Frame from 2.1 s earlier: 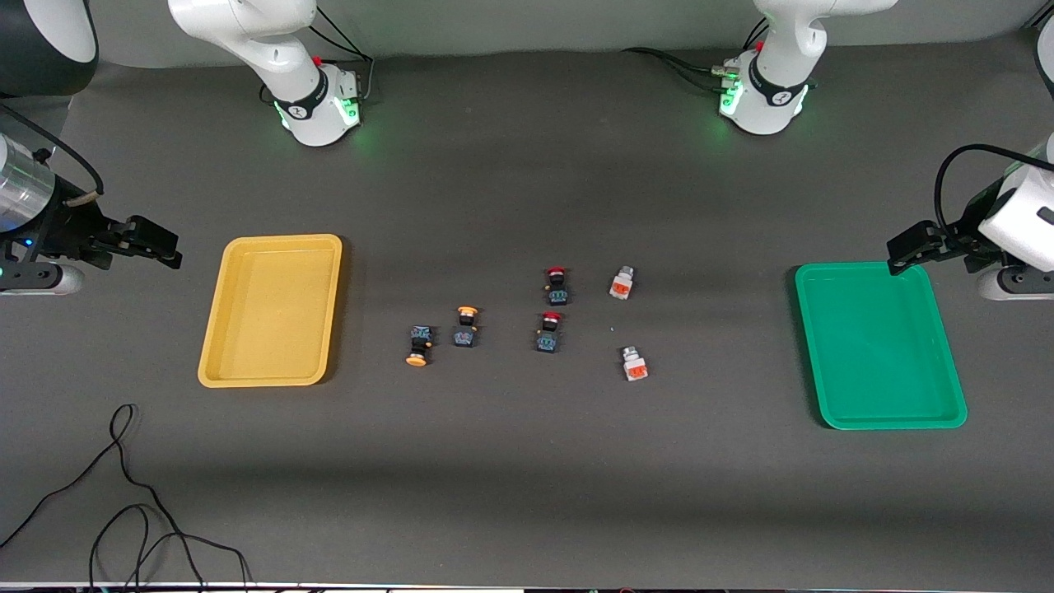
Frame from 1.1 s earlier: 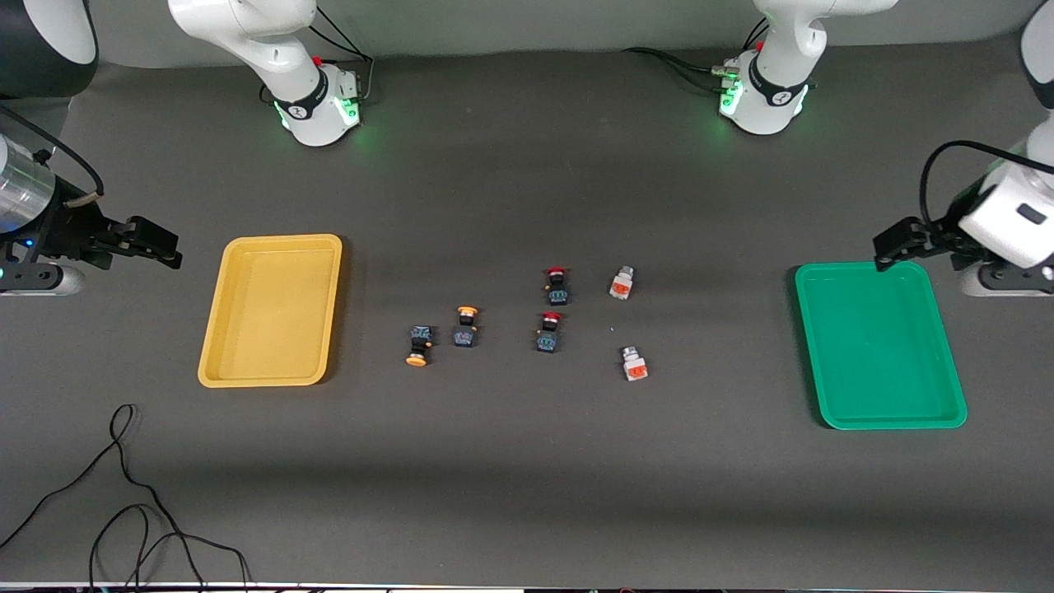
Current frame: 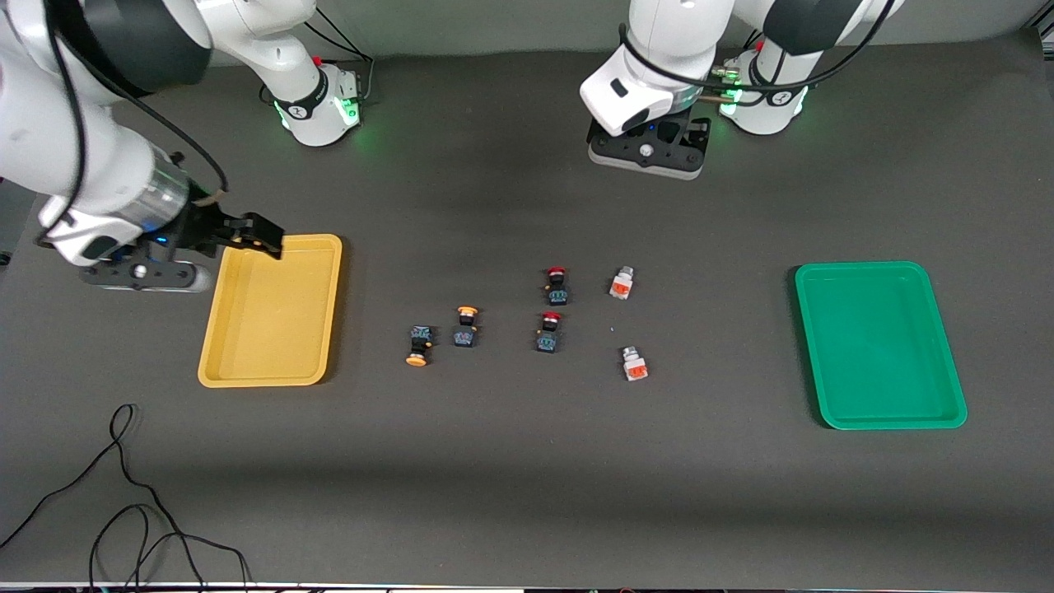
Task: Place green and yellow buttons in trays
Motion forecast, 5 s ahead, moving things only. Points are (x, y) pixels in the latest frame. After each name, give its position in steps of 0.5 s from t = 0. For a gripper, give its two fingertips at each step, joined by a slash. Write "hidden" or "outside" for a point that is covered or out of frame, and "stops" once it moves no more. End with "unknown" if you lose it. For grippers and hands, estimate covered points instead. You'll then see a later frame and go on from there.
black button with yellow cap: (420, 346) (420, 346) (420, 346) (420, 346) (421, 346) (418, 344) (378, 330) (292, 312) (259, 315) (286, 316) (289, 318)
white and orange button with green cap: (622, 283) (622, 283) (622, 283) hidden hidden hidden hidden hidden hidden (925, 283) (893, 306)
robot's left gripper: (610, 157)/(671, 167) (604, 195)/(654, 213) (595, 238)/(638, 256) (601, 264)/(642, 281) (597, 274)/(636, 290) (601, 280)/(636, 293) (609, 287)/(626, 292) (649, 264)/(672, 266) (797, 271)/(824, 270) (922, 303)/(948, 302) (858, 350)/(878, 349)
robot's right gripper: (215, 252)/(276, 254) (306, 278)/(360, 284) (354, 319)/(401, 327) (384, 334)/(427, 345) (400, 342)/(439, 352) (416, 343)/(434, 348) (377, 323)/(398, 328) (274, 306)/(298, 308) (256, 318)/(277, 316) (280, 322)/(300, 320) (280, 322)/(305, 319)

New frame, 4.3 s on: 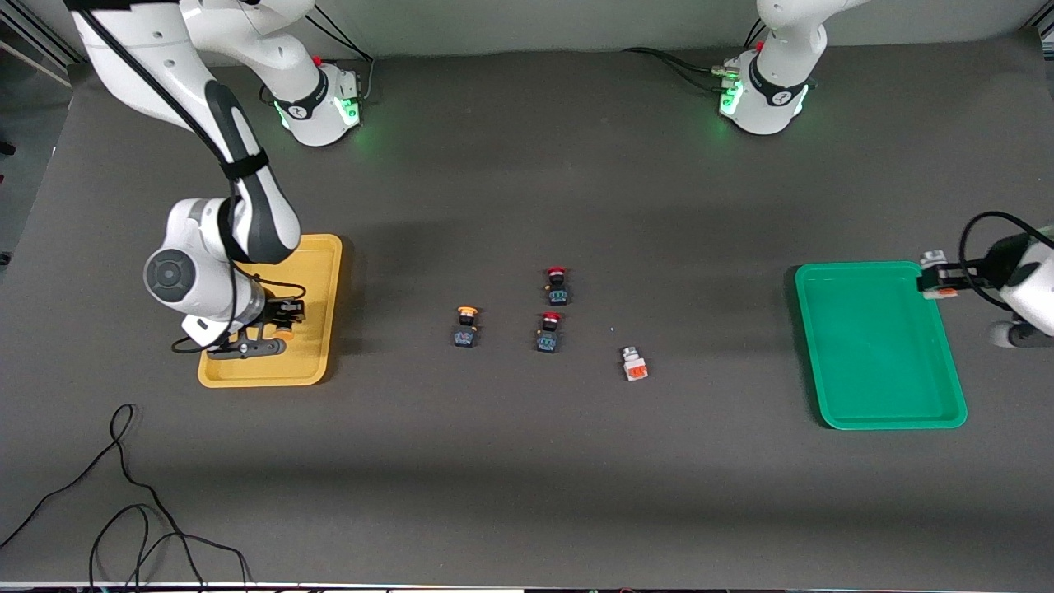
black button with yellow cap: (466, 326) (466, 326) (466, 326) (466, 326) (466, 326) (466, 326) (466, 326) (468, 326) (460, 326) (376, 308) (256, 293)
white and orange button with green cap: (937, 275) (905, 297) (873, 320) (841, 342) hidden hidden (840, 343) stops
robot's left gripper: (917, 284)/(944, 283) (875, 344)/(898, 344) (842, 349)/(861, 348) (834, 355)/(875, 351) (906, 348)/(967, 340) (828, 360)/(886, 358) (662, 344)/(714, 331) (608, 339)/(656, 323) (618, 353)/(661, 341) (616, 369)/(658, 358) (621, 369)/(639, 365)
robot's right gripper: (276, 320)/(296, 318) (283, 322)/(302, 320) (273, 317)/(314, 314) (256, 301)/(301, 300) (343, 297)/(389, 303) (414, 317)/(459, 325) (438, 335)/(480, 343) (443, 335)/(482, 342) (459, 338)/(477, 342) (404, 328)/(423, 333) (250, 301)/(271, 304)

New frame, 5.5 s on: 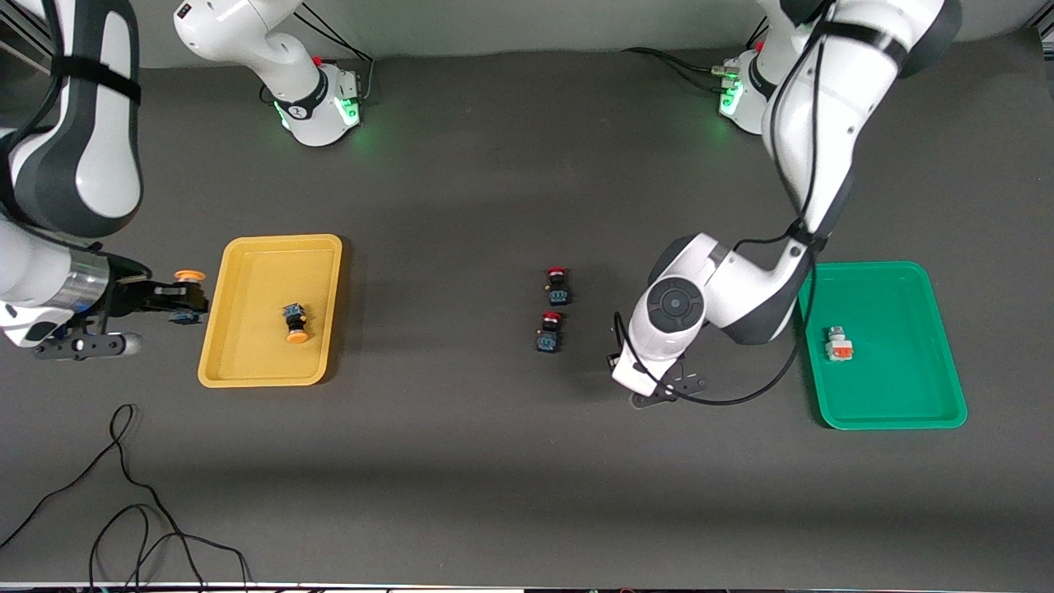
black button with yellow cap: (188, 296) (191, 312) (232, 322) (255, 328) stops
white and orange button with green cap: hidden (761, 323) (919, 330) (904, 339) (889, 342) stops
robot's left gripper: (630, 368)/(649, 362) (734, 328)/(758, 326) (916, 323)/(941, 326) (893, 337)/(914, 340) (883, 340)/(918, 345) (934, 345)/(993, 350) (976, 289)/outside (955, 237)/(1044, 247) (955, 200)/(1045, 208) (923, 216)/(1003, 227) (917, 221)/(996, 232)
robot's right gripper: (184, 308)/(205, 306) (182, 323)/(201, 320) (231, 331)/(249, 328) (247, 335)/(265, 333) (241, 338)/(269, 334) (219, 333)/(250, 328) (158, 304)/(190, 301) (96, 253)/(141, 254) (89, 248)/(144, 249) (85, 249)/(140, 250) (79, 250)/(138, 251)

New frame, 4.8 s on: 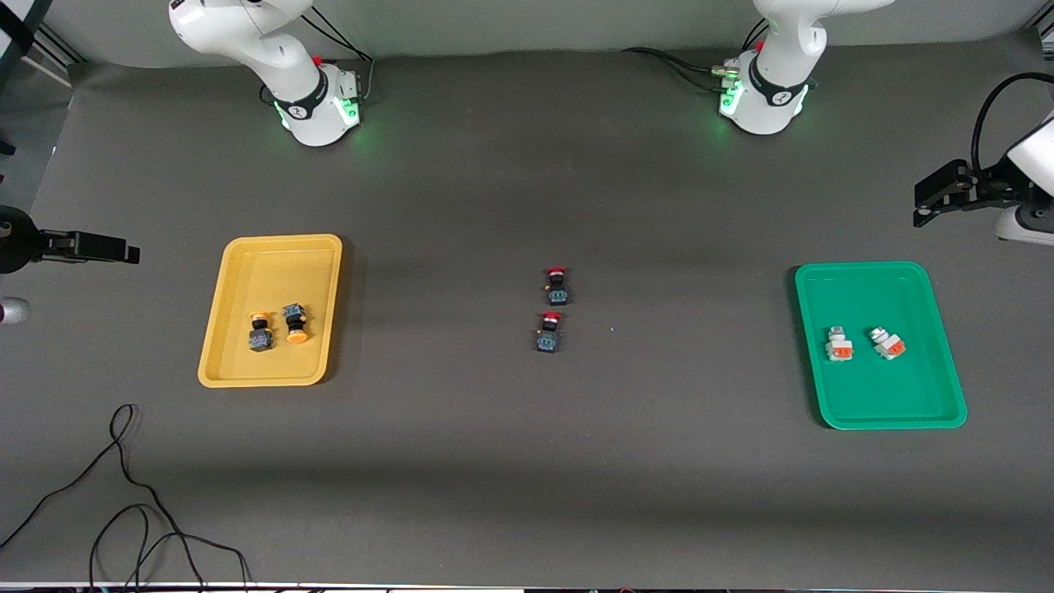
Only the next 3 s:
robot's left gripper: (919, 221)/(998, 233) (911, 221)/(988, 227) (905, 219)/(979, 225) stops
robot's right gripper: (79, 255)/(136, 256) (78, 242)/(138, 242) (101, 230)/(160, 228) (114, 225)/(178, 224) (93, 242)/(156, 243) (108, 249)/(170, 250) (104, 249)/(166, 251)

